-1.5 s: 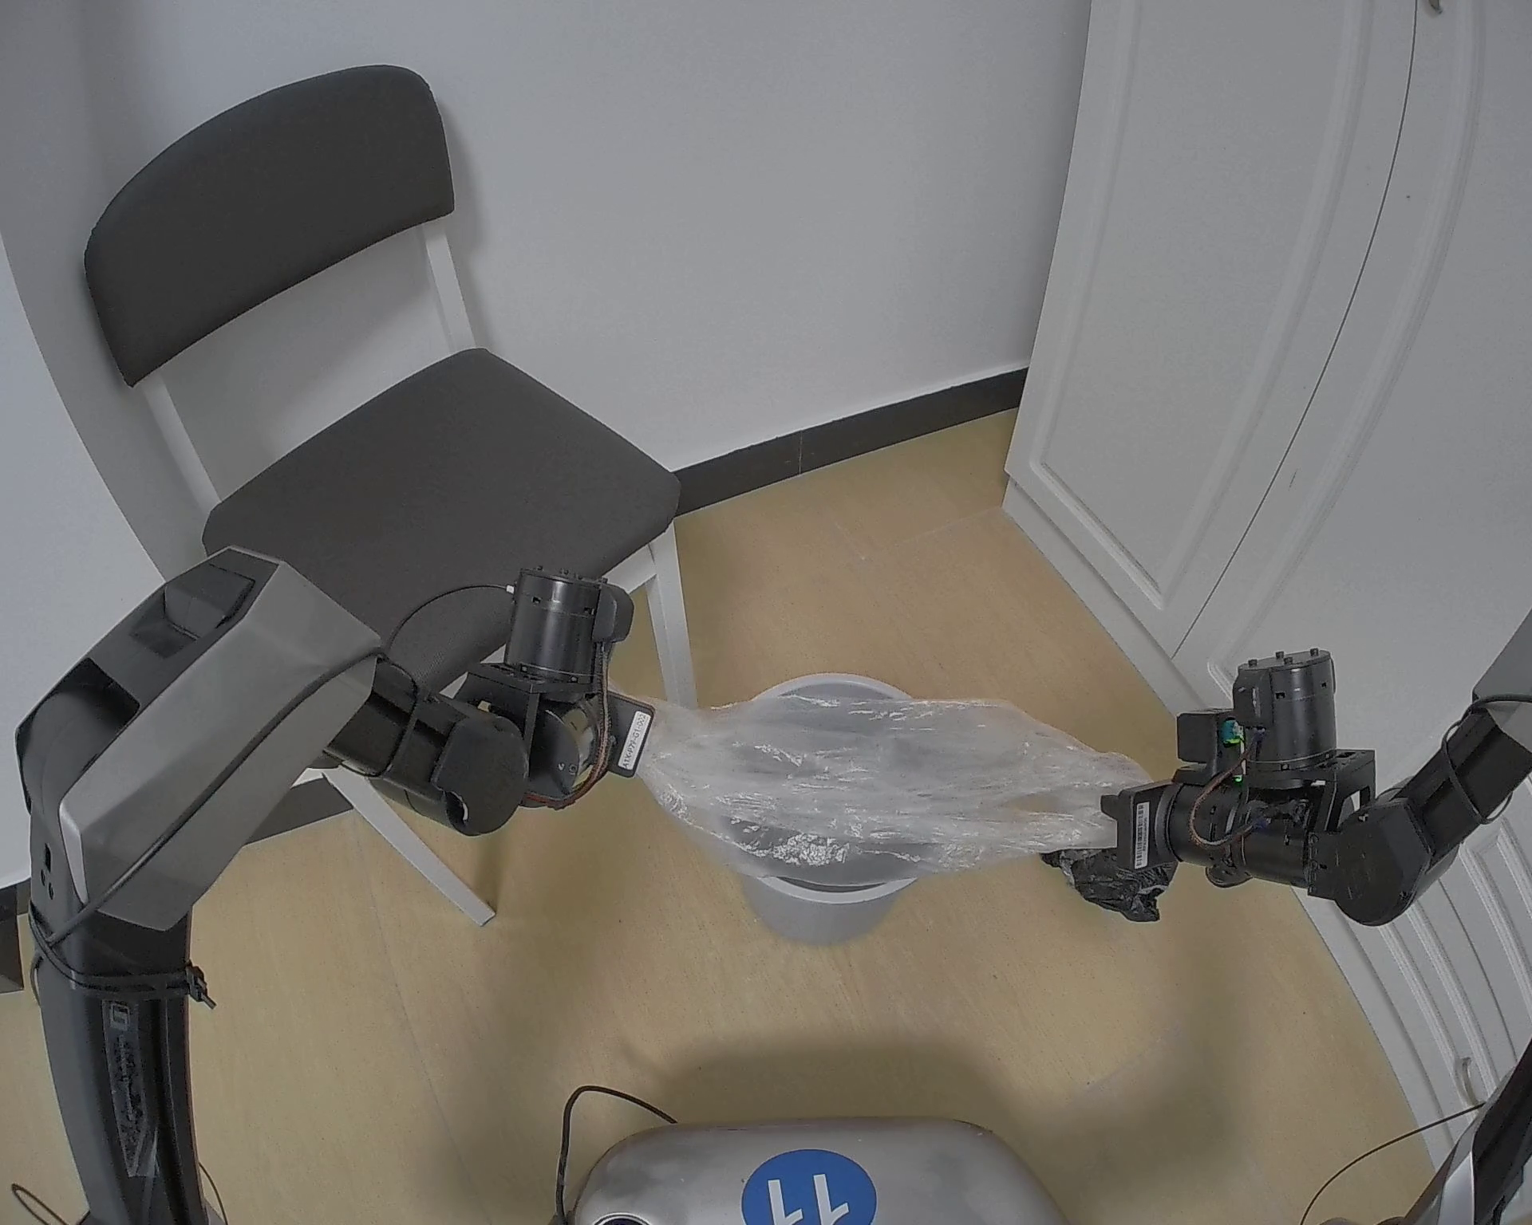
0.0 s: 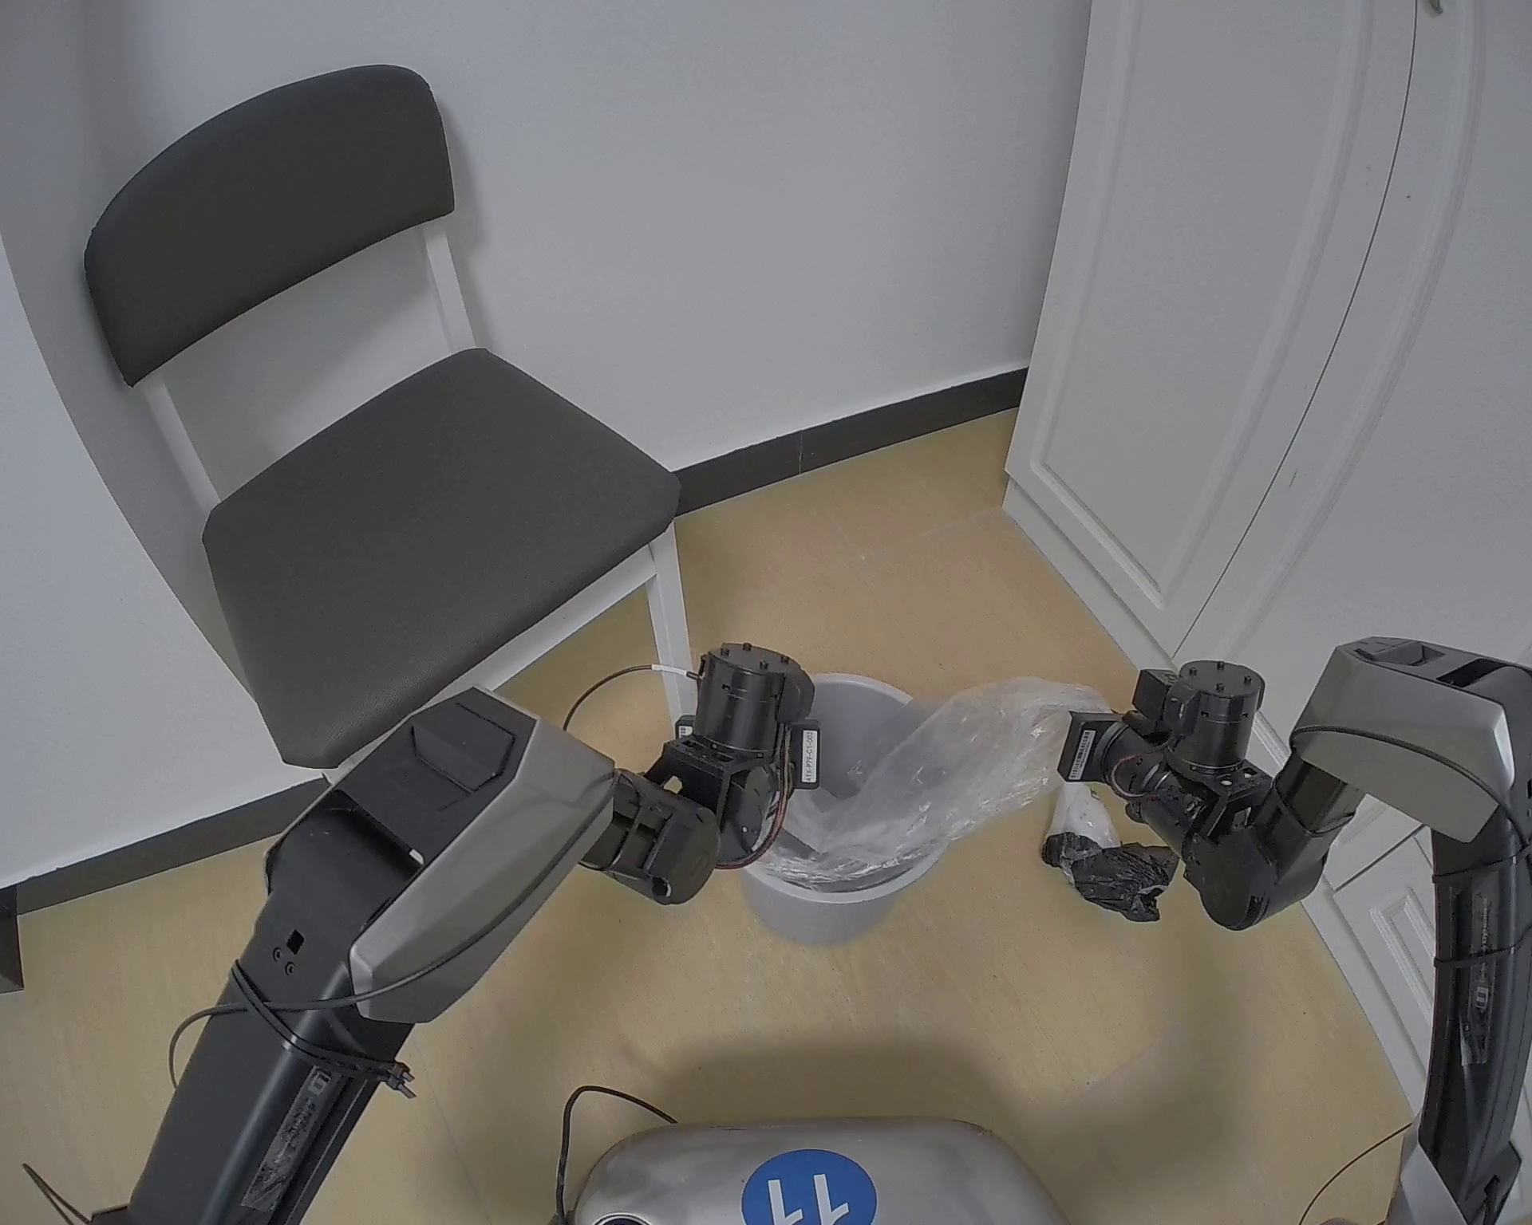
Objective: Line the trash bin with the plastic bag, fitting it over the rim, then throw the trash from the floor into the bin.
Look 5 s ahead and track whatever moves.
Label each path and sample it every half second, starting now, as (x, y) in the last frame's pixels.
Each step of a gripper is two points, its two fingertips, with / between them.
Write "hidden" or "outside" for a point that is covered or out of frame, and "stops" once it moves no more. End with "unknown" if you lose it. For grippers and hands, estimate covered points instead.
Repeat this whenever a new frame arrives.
clear plastic bag: (922, 785) (908, 789) (894, 793) (881, 797) (874, 804) (870, 786) (867, 769) (871, 761) (877, 799) (867, 821) (871, 836)
robot's left gripper: (758, 720)/(764, 720) (761, 733)/(767, 733) (717, 723)/(723, 723) (642, 735)/(648, 736) (594, 759)/(600, 761) (614, 752)/(620, 754) (633, 690)/(639, 691) (672, 690)/(678, 690) (643, 768)/(649, 769) (605, 797)/(610, 799) (598, 812)/(603, 815)
robot's right gripper: (1074, 704)/(1079, 704) (1061, 726)/(1066, 726) (1017, 756)/(1022, 755) (1059, 750)/(1064, 749) (1079, 798)/(1083, 797) (1070, 797)/(1074, 796) (1038, 715)/(1043, 715) (1027, 692)/(1031, 692) (1029, 772)/(1034, 771) (1069, 840)/(1073, 838) (1089, 878)/(1093, 876)

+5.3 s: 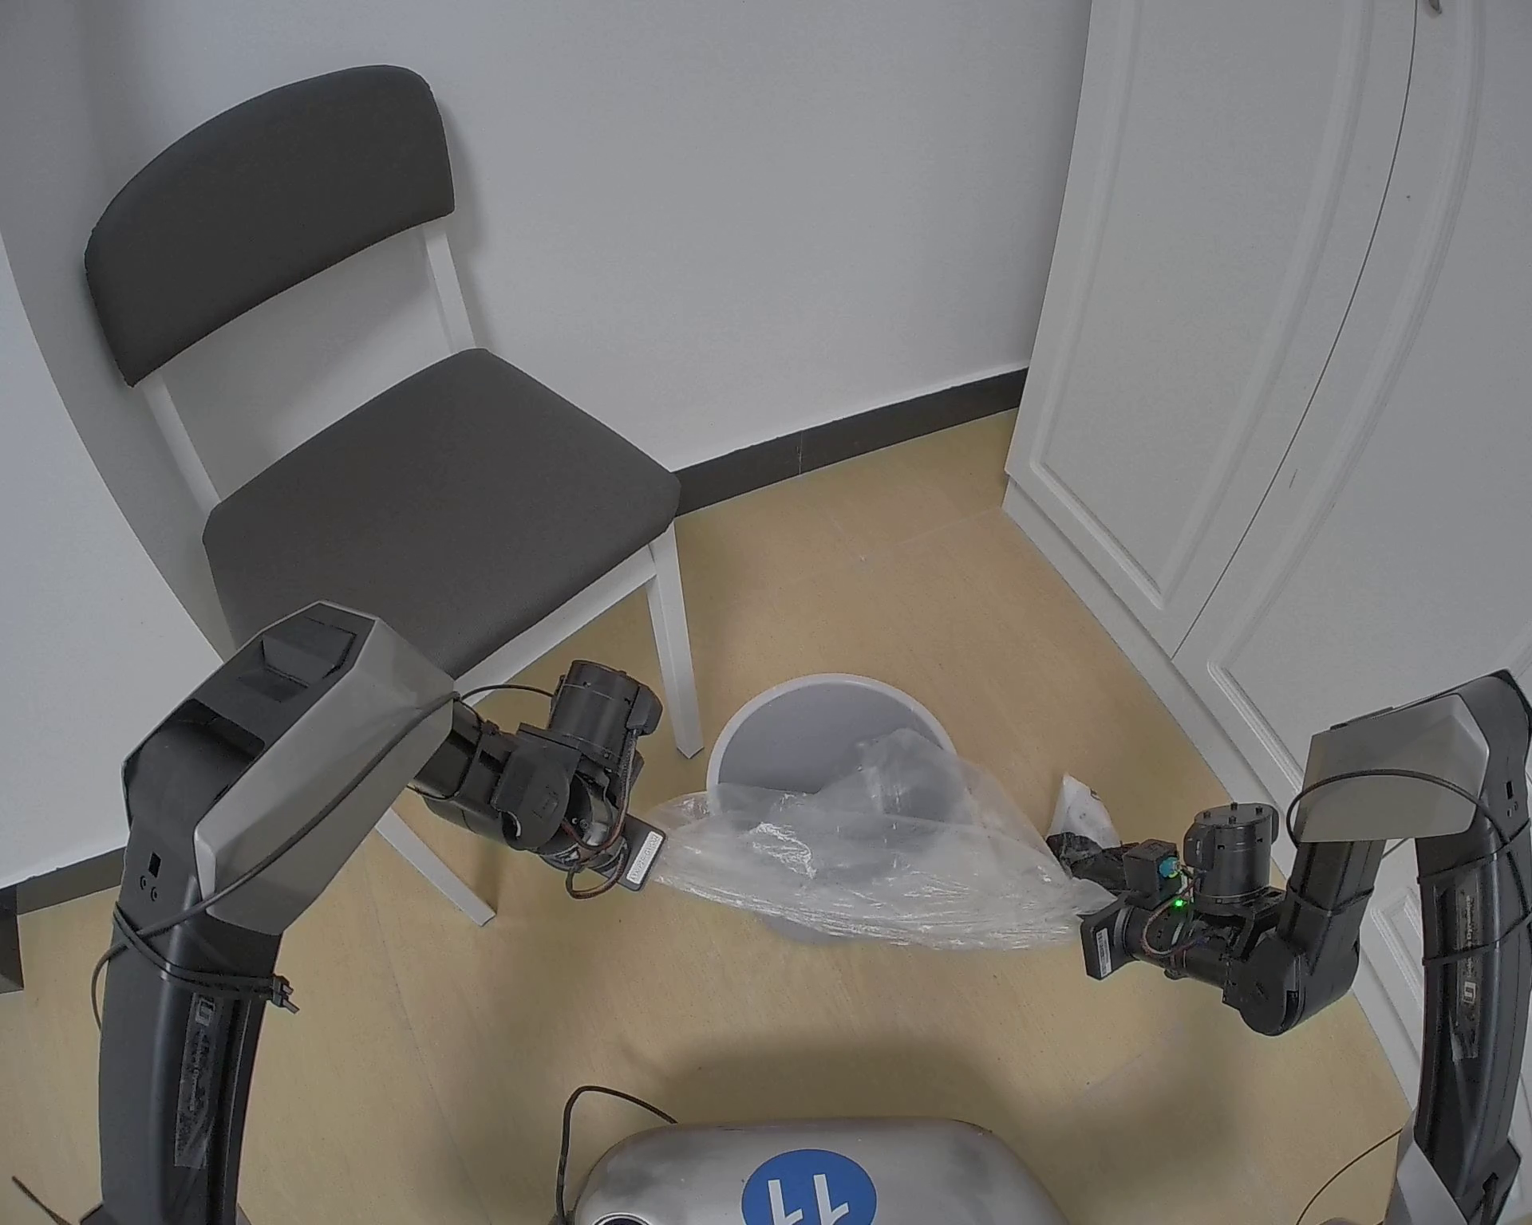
clear plastic bag: (871, 852) (868, 847) (864, 843) (861, 843) (859, 855) (859, 858) (864, 851) (852, 848) (838, 844) stops
robot's left gripper: (608, 840)/(614, 843) (615, 833)/(620, 836) (617, 790)/(623, 792) (606, 815)/(611, 817) (603, 809)/(609, 811) (597, 808)/(606, 812) (544, 789)/(638, 837) (522, 735)/(616, 796) (497, 700)/(589, 770) (501, 715)/(589, 790) (506, 733)/(591, 806)
robot's right gripper: (1074, 901)/(1078, 898) (1067, 887)/(1071, 885) (1063, 848)/(1067, 846) (1051, 882)/(1079, 866) (1029, 898)/(1099, 842) (1108, 897)/(1153, 840) (1106, 840)/(1182, 799) (1034, 830)/(1123, 762) (983, 879)/(1045, 763) (982, 924)/(1037, 810) (1008, 943)/(1060, 835)

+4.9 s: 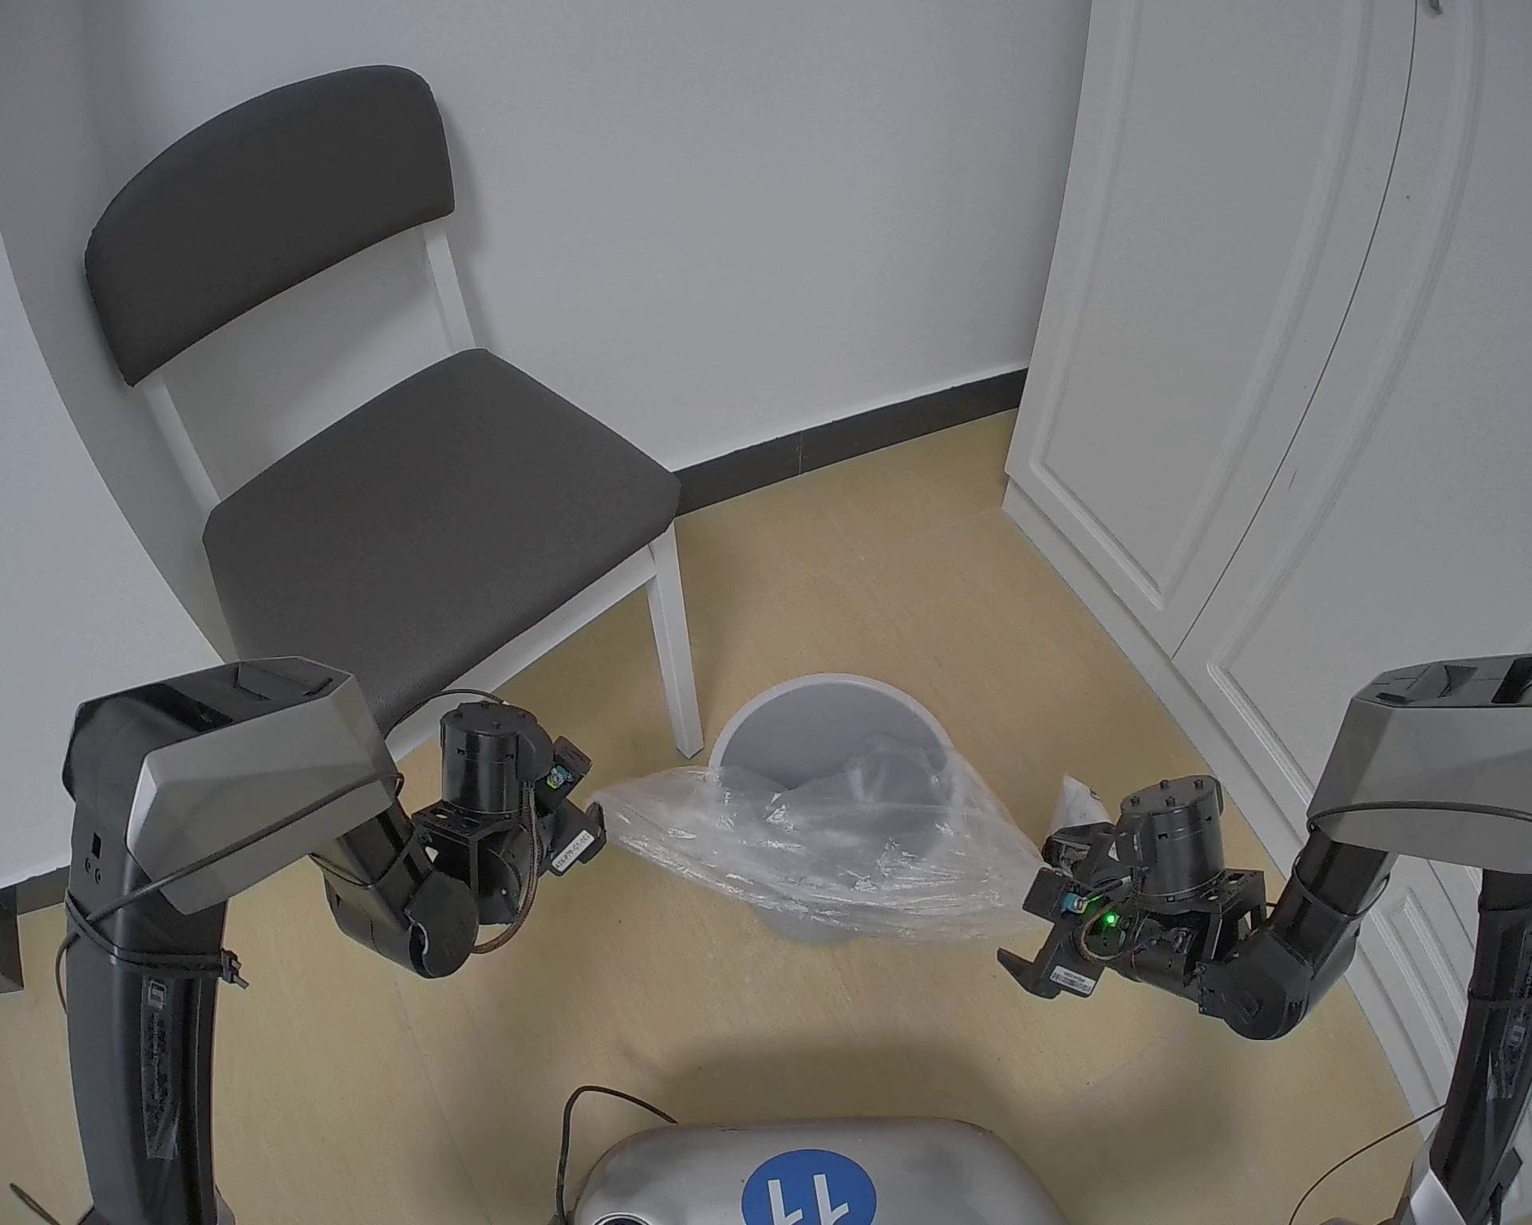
clear plastic bag: (828, 845) (821, 839) (832, 819) (840, 805) (842, 802) (847, 799) (850, 797) (847, 794) (834, 778) (823, 765) (819, 759)
robot's left gripper: (506, 731)/(591, 805) (502, 732)/(588, 806) (493, 715)/(580, 787) (508, 707)/(597, 784) (598, 696)/(706, 776) (691, 762)/(794, 843) (734, 762)/(832, 839) (766, 781)/(774, 787) (691, 697)/(696, 700) (669, 655)/(674, 658) (649, 656)/(654, 659)
robot's right gripper: (1006, 949)/(1058, 839) (982, 886)/(1036, 791) (976, 708)/(980, 703) (961, 635)/(965, 632) (927, 637)/(932, 634) (924, 610)/(929, 608) (914, 622)/(919, 620) (919, 619)/(924, 617) (914, 601)/(920, 600) (925, 610)/(930, 609) (926, 616)/(931, 615)

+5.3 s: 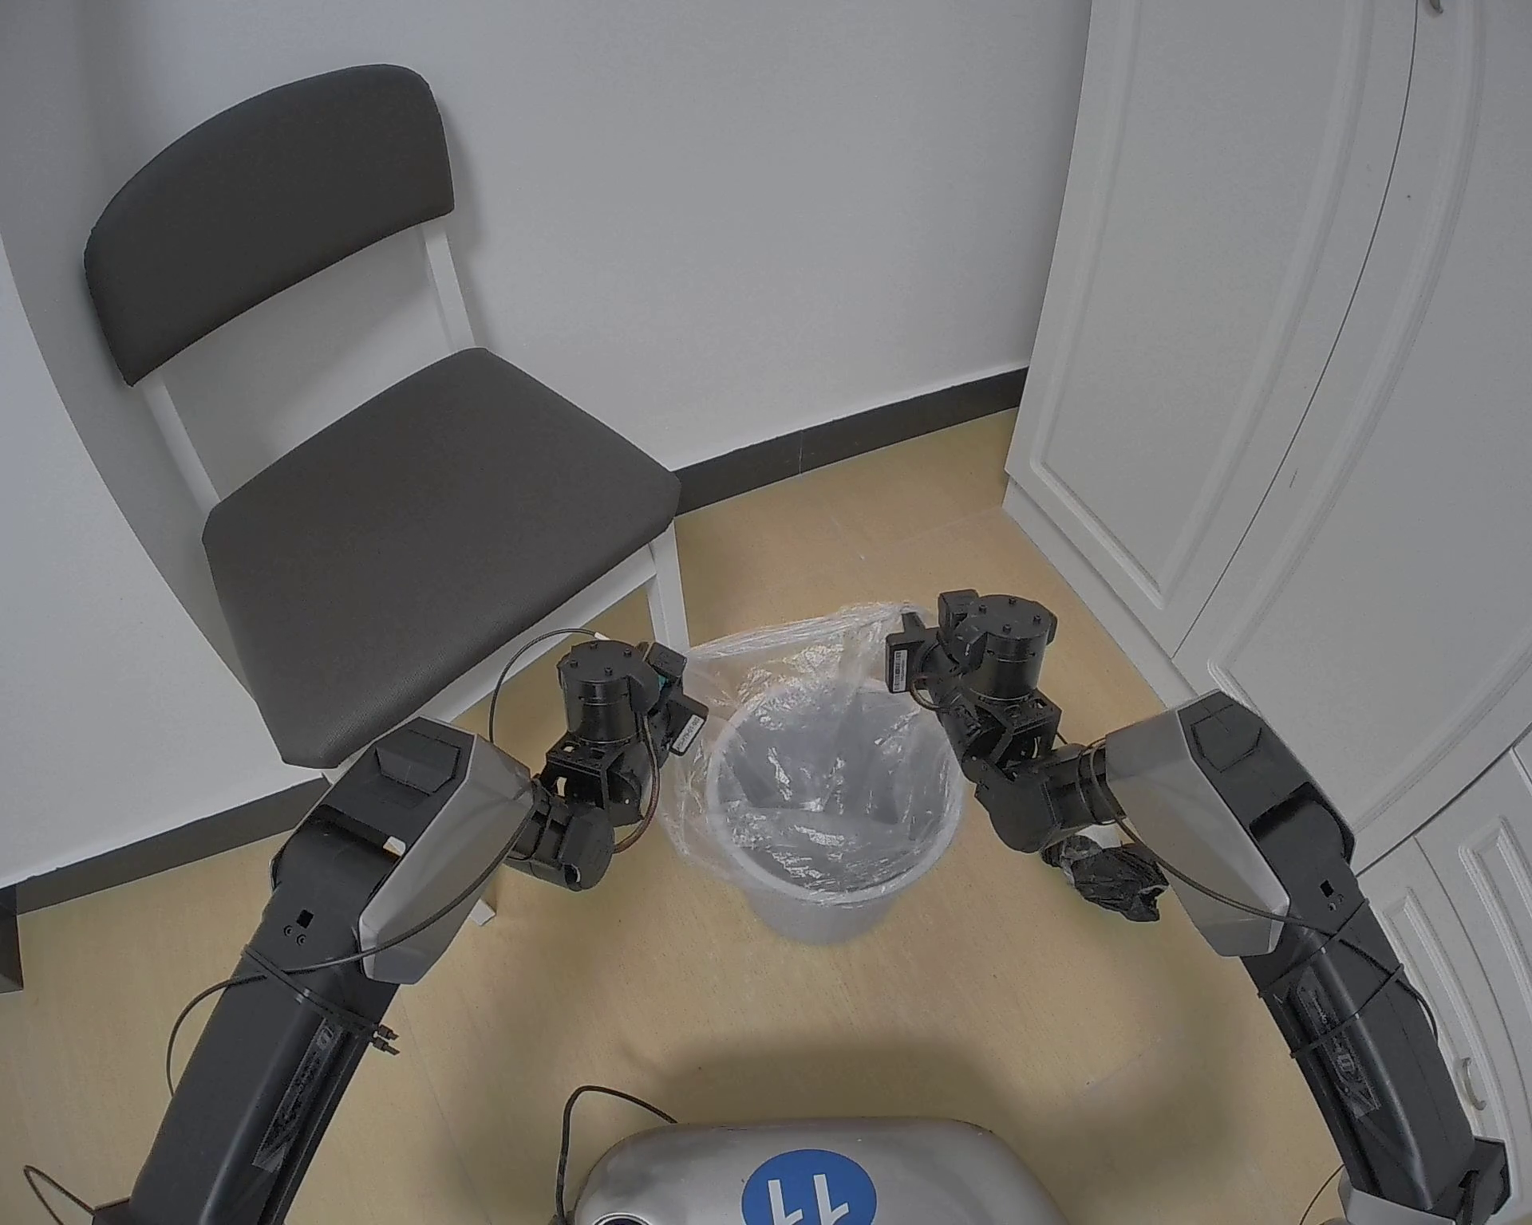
robot's left gripper: (642, 649)/(671, 664) (619, 637)/(710, 684) (631, 673)/(734, 718) (628, 670)/(748, 721) (614, 683)/(738, 737) (620, 691)/(735, 734) (608, 712)/(718, 735) (607, 707)/(716, 721) (603, 691)/(706, 695) (589, 692)/(689, 689) (594, 693)/(693, 690)
robot's right gripper: (909, 607)/(940, 603) (896, 675)/(993, 654) (965, 708)/(1066, 683) (1034, 660)/(1144, 644) (1089, 655)/(1201, 637) (1032, 609)/(1137, 600) (958, 650)/(1054, 645) (947, 663)/(1040, 664) (942, 649)/(1029, 662) (947, 673)/(1029, 689) (940, 701)/(1020, 717)

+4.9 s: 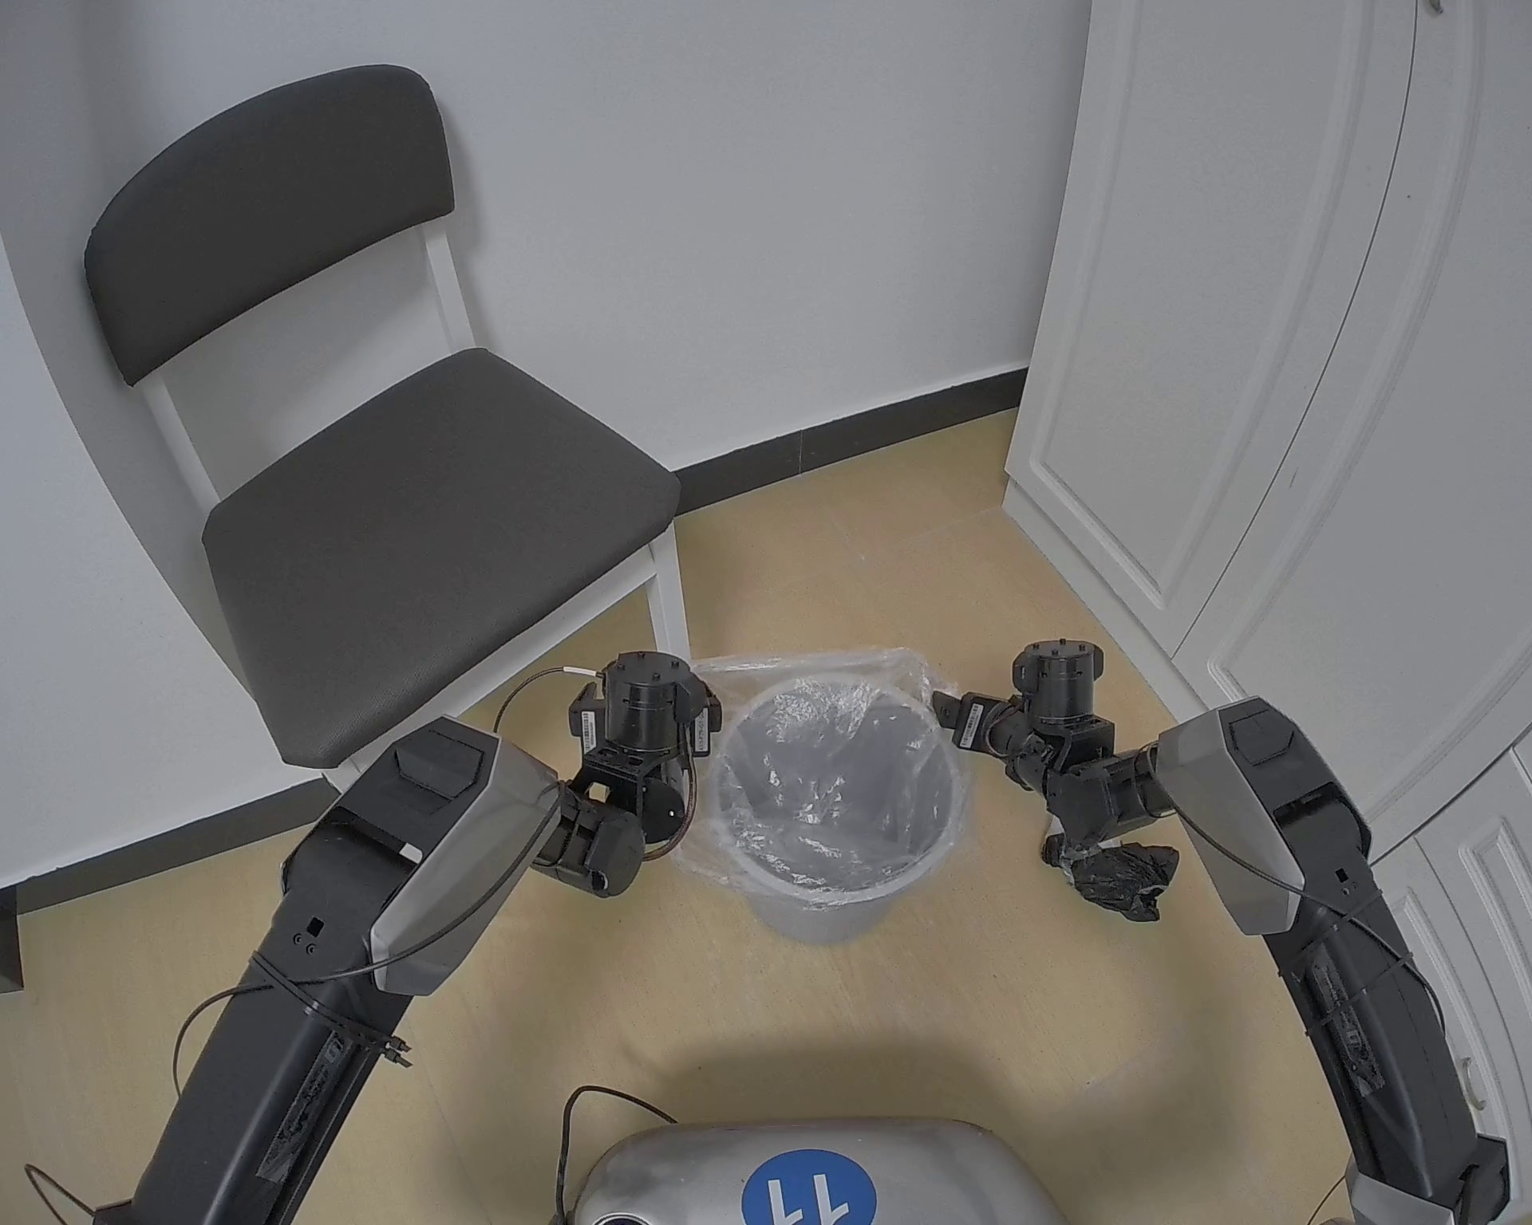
clear plastic bag: (821, 778) (819, 794) (823, 825) (826, 823) (827, 826) stops
grey trash bin: (831, 804) (826, 809) (831, 835) stops
robot's left gripper: (593, 690)/(693, 686) (591, 712)/(687, 709) (582, 749)/(678, 752) (588, 727)/(685, 725) (586, 748)/(681, 749) (568, 752)/(666, 754) (570, 737)/(675, 743) (573, 740)/(678, 747) (571, 744)/(676, 751) (566, 753)/(670, 760) (561, 783)/(661, 791)
robot's right gripper: (940, 696)/(1020, 712) (939, 717)/(1019, 731) (934, 726)/(1015, 738) (952, 715)/(1032, 727) (967, 757)/(1049, 757) (970, 746)/(1053, 745) (1009, 723)/(1098, 712) (973, 718)/(1056, 727) (1007, 802)/(1091, 788) (973, 826)/(1056, 820) (956, 857)/(1039, 851)

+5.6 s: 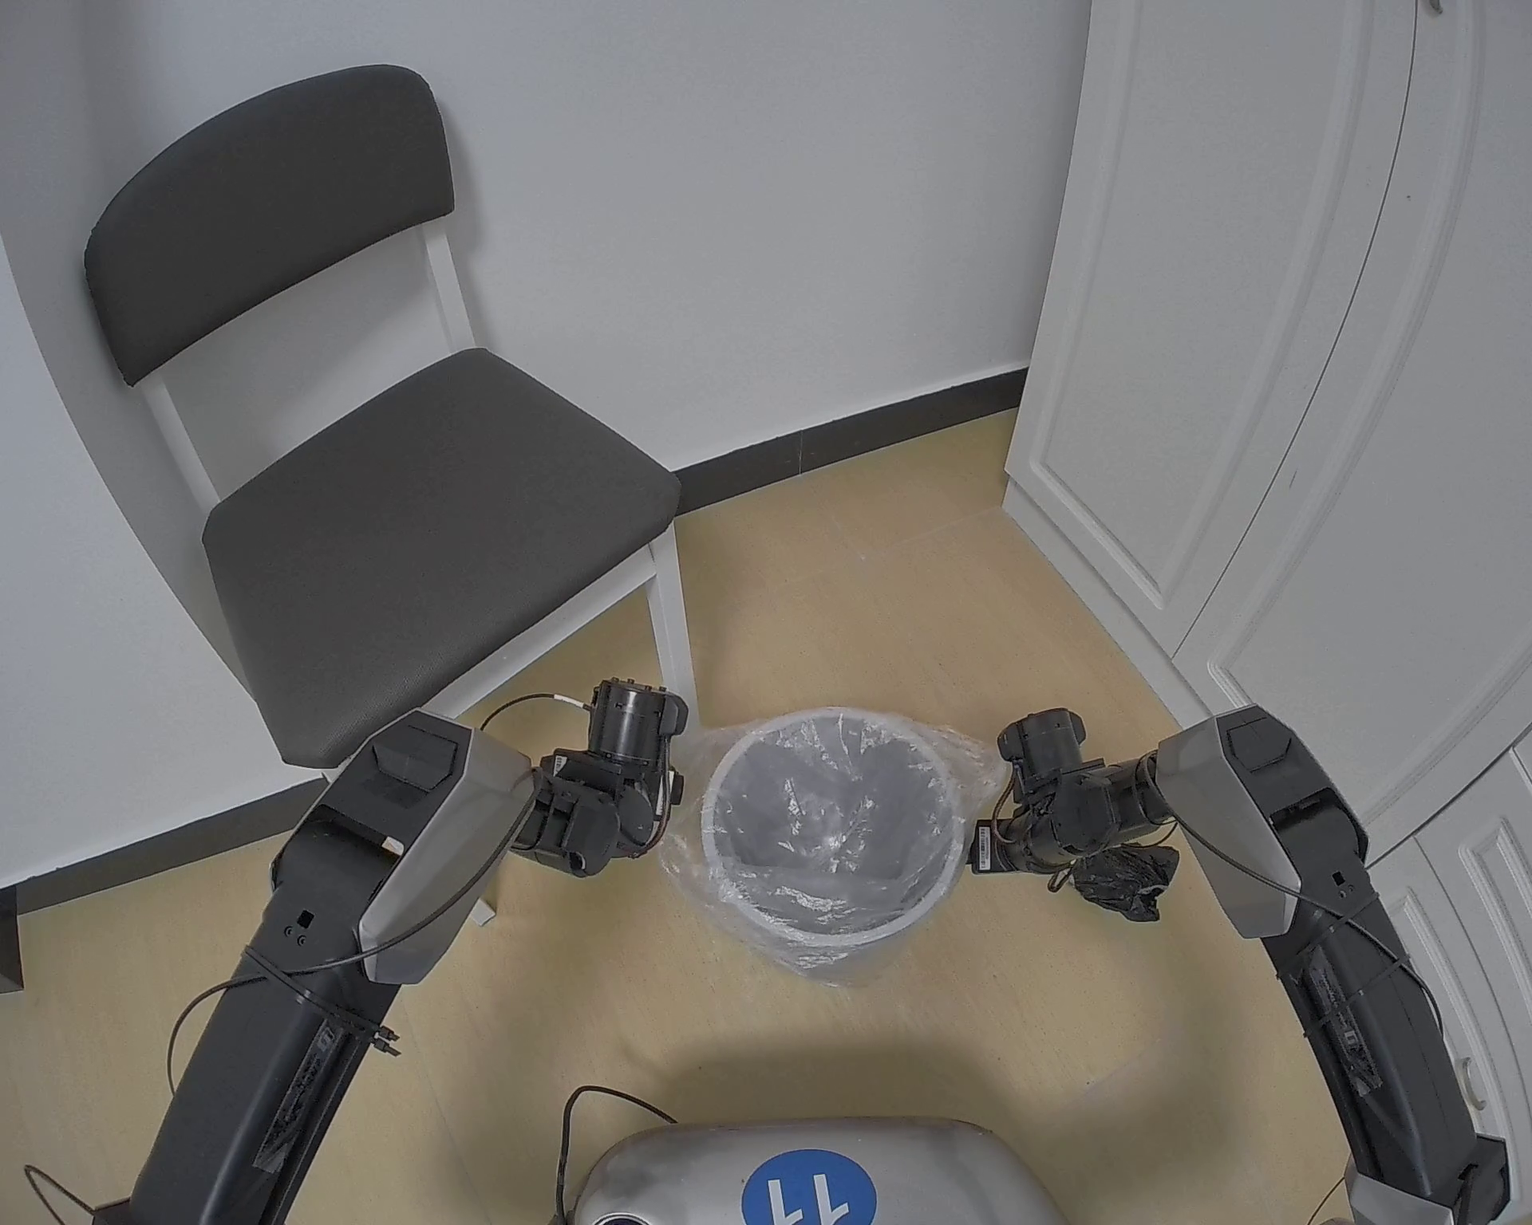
robot's left gripper: (562, 762)/(656, 775) (567, 791)/(656, 809) (543, 781)/(637, 796) (518, 778)/(621, 788) (521, 761)/(628, 770) (528, 757)/(637, 766) (541, 764)/(651, 775) (615, 767)/(727, 797) (712, 747)/(818, 796) (730, 778)/(823, 827) (738, 806)/(830, 860)
robot's right gripper: (956, 857)/(1039, 854) (957, 856)/(1040, 854) (994, 837)/(1076, 824) (1032, 779)/(1109, 767) (969, 764)/(1048, 767) (942, 843)/(1023, 840) (983, 835)/(1064, 823) (1048, 767)/(1128, 749) (1081, 710)/(1163, 694) (1108, 683)/(1188, 665) (1110, 688)/(1190, 669)

